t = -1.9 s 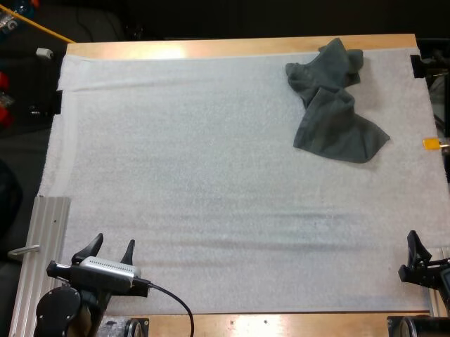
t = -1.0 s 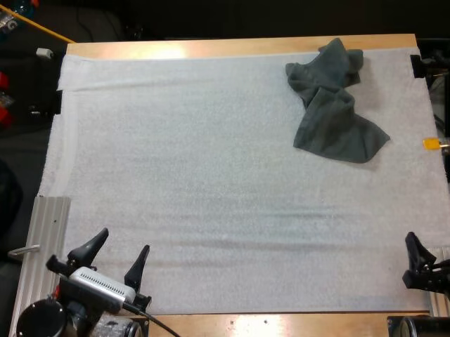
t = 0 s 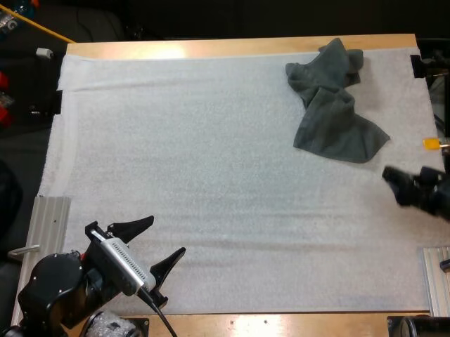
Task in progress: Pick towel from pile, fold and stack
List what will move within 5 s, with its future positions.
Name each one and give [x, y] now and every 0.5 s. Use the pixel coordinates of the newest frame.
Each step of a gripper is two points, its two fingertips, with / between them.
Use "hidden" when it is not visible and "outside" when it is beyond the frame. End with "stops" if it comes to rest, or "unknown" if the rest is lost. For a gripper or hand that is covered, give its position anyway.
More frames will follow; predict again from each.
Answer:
dark gray towel: [336, 128] [336, 128] [336, 128] [337, 129] [338, 130] [339, 132] [314, 161] [268, 206] [245, 198] [250, 179] [252, 177]
dark gray towel: [326, 74] [326, 74] [326, 74] [325, 76] [325, 80] [324, 83] stops
robot's right gripper: [387, 171]/[426, 162] [375, 142]/[409, 142] [352, 152]/[384, 147] [354, 155]/[377, 151] [366, 149]/[367, 149] [365, 113]/[366, 112] [340, 138]/[341, 138] [273, 194]/[274, 193] [269, 167]/[270, 167] [267, 126]/[297, 117] [257, 157]/[281, 145]

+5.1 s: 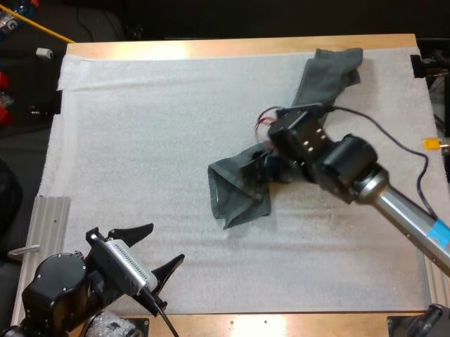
dark gray towel: [252, 177] [252, 177] [252, 177] [252, 177] [256, 179] [265, 183] [278, 190] [285, 196] stops
robot's left gripper: [153, 232]/[181, 256] [148, 262]/[175, 283] [147, 266]/[174, 287] [147, 267]/[174, 286] [147, 267]/[174, 286] [147, 267]/[174, 286] [147, 265]/[175, 284] [153, 253]/[180, 273] [165, 245]/[191, 264] [183, 246]/[207, 263] [185, 247]/[208, 264]
robot's right gripper: [250, 164]/[273, 152] [236, 208]/[259, 198] [225, 214]/[247, 211] [216, 216]/[236, 218] [232, 213]/[232, 213] [298, 202]/[299, 202] [342, 214]/[342, 214] [331, 225]/[345, 221] [348, 229]/[369, 224] [346, 237]/[365, 235] [337, 227]/[353, 228]

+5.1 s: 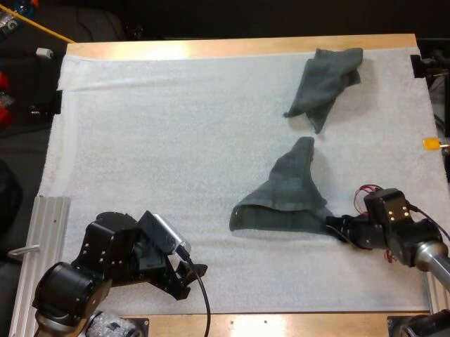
dark gray towel: [287, 197] [287, 197] [287, 197] [287, 197] [287, 197] [286, 196] [284, 195] [282, 206] [281, 222] [280, 233] [273, 226]
robot's left gripper: [185, 247]/[208, 264] [191, 229]/[214, 248] [212, 210]/[234, 224] [231, 213]/[253, 222] [234, 217]/[254, 225] [246, 224]/[246, 224] [244, 207]/[245, 207] [232, 213]/[232, 213] [208, 250]/[209, 251] [202, 254]/[202, 255] [217, 216]/[218, 216]
robot's right gripper: [335, 229]/[351, 230] [342, 231]/[343, 231] [343, 233]/[343, 233] [344, 232]/[345, 232] [344, 232]/[345, 232] [344, 232]/[345, 232] [335, 201]/[336, 201] [359, 191]/[359, 190] [369, 225]/[369, 225] [368, 238]/[368, 238] [346, 194]/[346, 194]

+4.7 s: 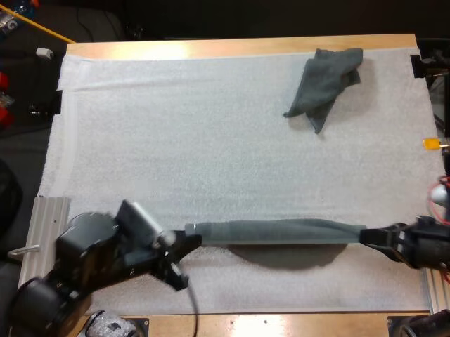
dark gray towel: [280, 237] [269, 219] [263, 206] [261, 201] [261, 198] [260, 194] stops
robot's left gripper: [199, 236]/[200, 236] [230, 199]/[231, 199] [224, 167]/[225, 167] [218, 158]/[219, 158] [227, 142]/[232, 141] [215, 123]/[227, 120] [192, 150]/[209, 153] [177, 196]/[196, 203] [169, 226]/[189, 233] [171, 220]/[191, 226] [178, 222]/[195, 229]
robot's right gripper: [363, 230]/[363, 230] [336, 177]/[336, 177] [326, 163]/[326, 163] [318, 160]/[319, 160] [292, 125]/[311, 132] [298, 116]/[320, 114] [324, 151]/[350, 145] [336, 204]/[361, 190] [341, 248]/[365, 235] [321, 249]/[344, 244] [316, 245]/[333, 244]

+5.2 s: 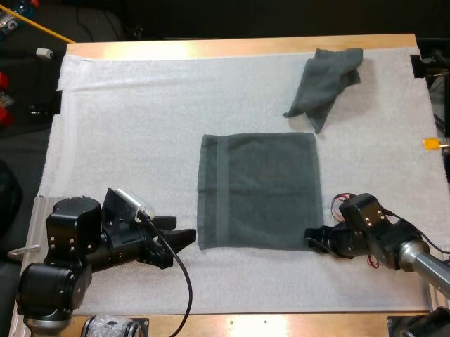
dark gray towel: [260, 192] [260, 192] [260, 195] [264, 199] [264, 199] [264, 199] [264, 199] [263, 204] [261, 219] [258, 218] [257, 214]
robot's left gripper: [178, 222]/[195, 229] [173, 219]/[192, 226] [170, 220]/[191, 222] [184, 235]/[203, 234] [202, 239]/[221, 235] [212, 246]/[227, 240] [219, 239]/[222, 238] [215, 249]/[215, 249] [203, 262]/[203, 262] [219, 218]/[219, 218] [215, 232]/[215, 232]
robot's right gripper: [313, 242]/[329, 241] [318, 244]/[319, 244] [321, 250]/[321, 250] [330, 251]/[330, 251] [330, 252]/[330, 252] [330, 252]/[330, 252] [330, 252]/[330, 252] [322, 259]/[322, 259] [320, 273]/[320, 273] [307, 226]/[307, 226] [304, 222]/[304, 222]

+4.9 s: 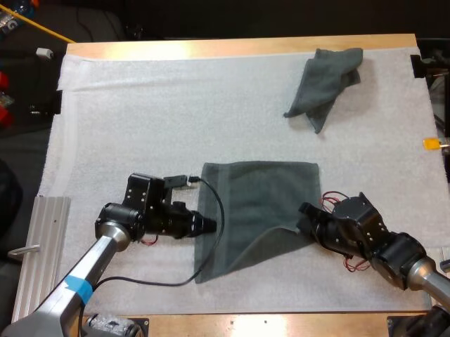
dark gray towel: [257, 214] [257, 215] [257, 215] [257, 216] [257, 216] [259, 213] [259, 204] [260, 195] stops
robot's left gripper: [219, 223]/[219, 223] [198, 255]/[198, 255] [196, 264]/[210, 278] [199, 271]/[210, 281] [206, 274]/[209, 277] [211, 264]/[212, 265] [224, 226]/[225, 227] [218, 185]/[220, 185] [219, 180]/[223, 181] [222, 164]/[240, 165] [206, 173]/[226, 177]
robot's right gripper: [304, 221]/[304, 221] [306, 233]/[306, 233] [306, 233]/[306, 233] [306, 233]/[306, 233] [305, 233]/[305, 233] [308, 235]/[308, 235] [316, 219]/[316, 219] [318, 188]/[318, 188] [313, 176]/[313, 176] [296, 150]/[320, 157] [303, 177]/[329, 175]

